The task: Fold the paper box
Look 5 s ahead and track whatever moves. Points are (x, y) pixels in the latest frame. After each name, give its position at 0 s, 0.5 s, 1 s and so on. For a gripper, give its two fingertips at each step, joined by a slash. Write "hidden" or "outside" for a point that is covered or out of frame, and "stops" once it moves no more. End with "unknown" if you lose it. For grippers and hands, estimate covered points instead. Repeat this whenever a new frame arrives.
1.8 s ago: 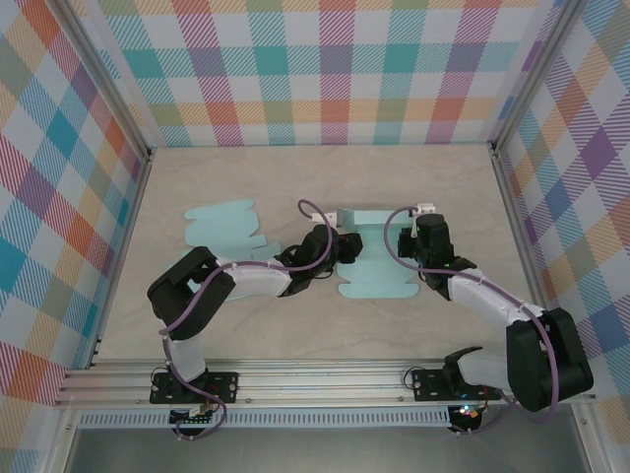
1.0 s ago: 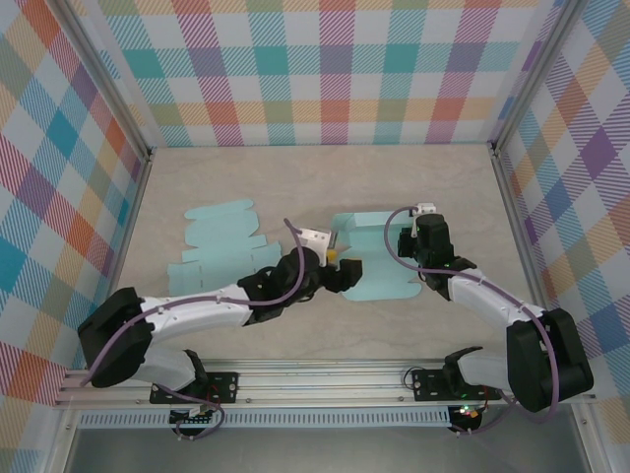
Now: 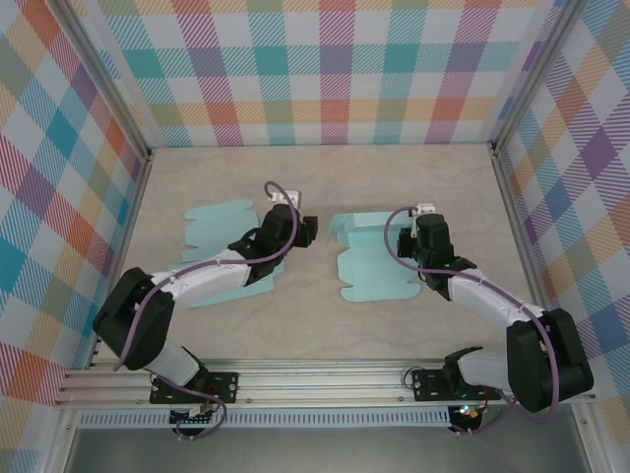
light blue paper box: (378, 254) (379, 255) (381, 256) (382, 256) (382, 255) (379, 253) (377, 249) (375, 244) (365, 240) (350, 238) (345, 255)
robot's left gripper: (287, 215)/(310, 218) (316, 221)/(334, 227) (335, 232)/(350, 242) (340, 229)/(355, 242) (344, 235)/(355, 251) (344, 230)/(353, 243) (351, 222)/(357, 229) (349, 213)/(353, 216) (335, 198)/(339, 199) (316, 204)/(326, 203) (311, 222)/(325, 223)
robot's right gripper: (406, 230)/(408, 230) (406, 230)/(408, 230) (406, 230)/(408, 230) (407, 230)/(409, 230) (406, 230)/(408, 230) (406, 230)/(408, 230) (407, 230)/(409, 230) (405, 227)/(407, 227) (395, 222)/(397, 222) (383, 227)/(385, 227) (379, 240)/(381, 241)

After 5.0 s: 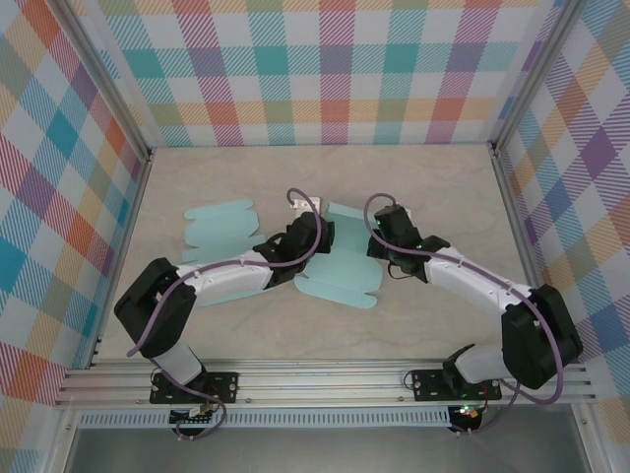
light blue paper box: (345, 255) (338, 262) (333, 263) (334, 263) (334, 262) (332, 261) (327, 259) (325, 267) (341, 282) (358, 289) (362, 272)
robot's left gripper: (311, 221)/(325, 222) (306, 216)/(323, 219) (309, 215)/(314, 215) (307, 218)/(327, 223) (297, 236)/(317, 241) (298, 232)/(311, 235) (301, 228)/(305, 228) (294, 227)/(311, 229) (281, 230)/(319, 235) (265, 235)/(303, 236) (257, 236)/(294, 236)
robot's right gripper: (379, 240)/(381, 240) (372, 247)/(374, 248) (367, 247)/(369, 248) (370, 249)/(372, 250) (370, 248)/(372, 248) (368, 247)/(370, 248) (363, 247)/(364, 248) (360, 252)/(362, 252) (370, 266)/(372, 266) (382, 277)/(384, 276) (385, 272)/(387, 271)

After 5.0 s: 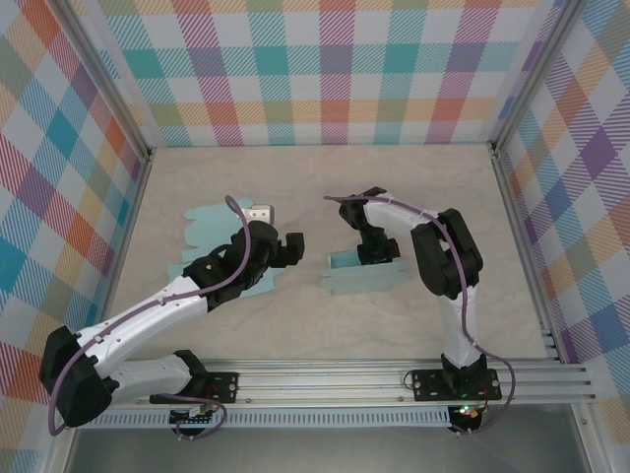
light blue paper box: (362, 272) (358, 272) (357, 271) (355, 270) (353, 269) (350, 267) (350, 267) (352, 267) (359, 262) (366, 257) (372, 254)
robot's left gripper: (257, 236)/(294, 236) (258, 238)/(295, 238) (258, 238)/(295, 238) (253, 236)/(290, 235) (246, 234)/(281, 233) (250, 233)/(281, 231) (275, 234)/(298, 236) (289, 242)/(305, 244) (306, 264)/(319, 265) (334, 271)/(348, 274) (326, 234)/(345, 245)
robot's right gripper: (385, 272)/(387, 271) (367, 263)/(385, 260) (370, 278)/(385, 275) (378, 276)/(380, 275) (375, 271)/(392, 263) (372, 224)/(411, 217) (415, 268)/(450, 274) (381, 286)/(394, 291) (377, 259)/(385, 264) (386, 226)/(394, 231) (422, 234)/(446, 246)

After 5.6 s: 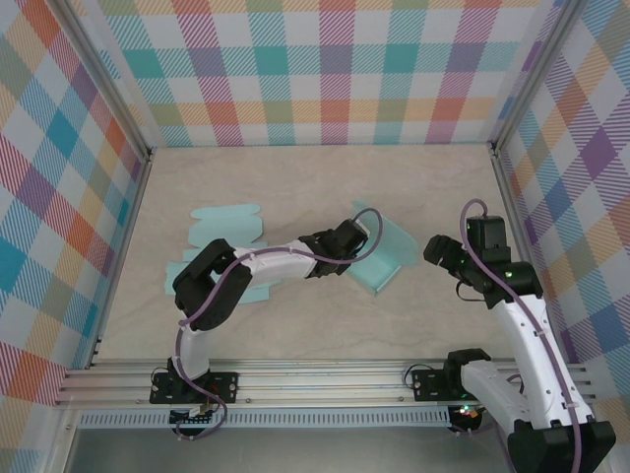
light blue paper box: (378, 250) (372, 248) (366, 244) (361, 241) (356, 241) (356, 241) (356, 241) (356, 241) (355, 239) (355, 234) (355, 228)
robot's left gripper: (332, 239)/(343, 251) (333, 244)/(338, 250) (331, 244)/(333, 246) (320, 242)/(330, 252) (318, 225)/(335, 236) (292, 207)/(309, 215) (315, 207)/(330, 219) (322, 210)/(332, 220) (326, 216)/(329, 218) (330, 218)/(330, 218) (330, 211)/(330, 211)
robot's right gripper: (433, 249)/(462, 263) (432, 249)/(461, 264) (433, 249)/(462, 263) (432, 249)/(461, 263) (422, 248)/(450, 260) (405, 239)/(430, 246) (388, 239)/(412, 242) (379, 229)/(398, 229) (378, 232)/(390, 232) (384, 231)/(393, 230) (384, 221)/(394, 220)

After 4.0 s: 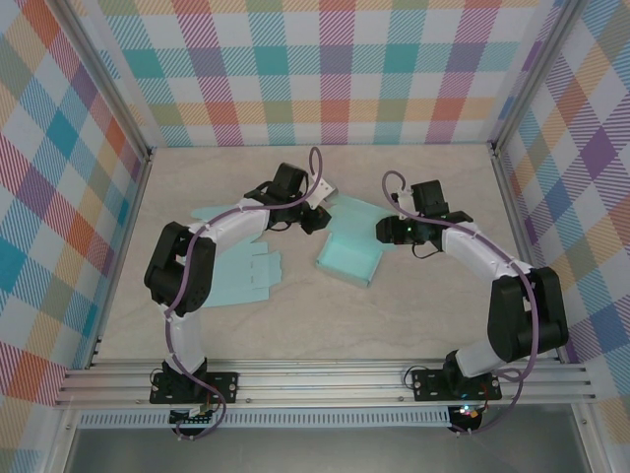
light blue paper box: (355, 239) (355, 234) (355, 228) (355, 223) (351, 219) (348, 220) (347, 223) (346, 229) (345, 232) (342, 235) (341, 242)
robot's left gripper: (326, 216)/(329, 218) (330, 218)/(330, 218) (330, 211)/(330, 211) (328, 211)/(328, 211) (325, 208)/(325, 208) (323, 209)/(323, 209) (320, 218)/(320, 218) (315, 230)/(325, 229) (305, 232)/(336, 229) (287, 216)/(319, 212) (298, 175)/(313, 172)
robot's right gripper: (378, 232)/(390, 232) (384, 231)/(393, 230) (384, 221)/(394, 220) (380, 218)/(392, 218) (371, 213)/(381, 214) (368, 211)/(375, 212) (366, 221)/(370, 222) (367, 229)/(370, 229) (368, 230)/(371, 230) (366, 231)/(368, 231) (362, 233)/(365, 233)

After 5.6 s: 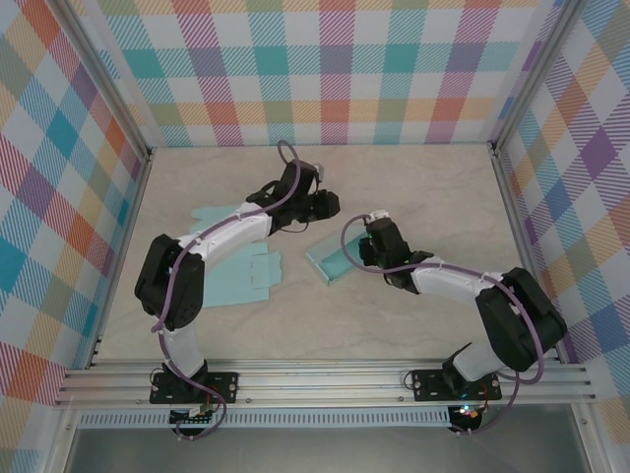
robot's left gripper: (329, 207)/(337, 206) (334, 225)/(342, 224) (338, 234)/(343, 234) (338, 248)/(343, 248) (339, 251)/(344, 251) (312, 223)/(332, 224) (301, 242)/(316, 244) (302, 259)/(318, 258) (313, 251)/(323, 250) (319, 239)/(330, 239) (267, 228)/(300, 220)
robot's right gripper: (366, 241)/(373, 240) (374, 242)/(388, 240) (389, 244)/(418, 245) (388, 236)/(426, 240) (390, 233)/(428, 240) (385, 239)/(419, 248) (373, 246)/(399, 254) (358, 235)/(377, 240) (360, 248)/(374, 252) (358, 273)/(378, 278) (349, 277)/(372, 268)

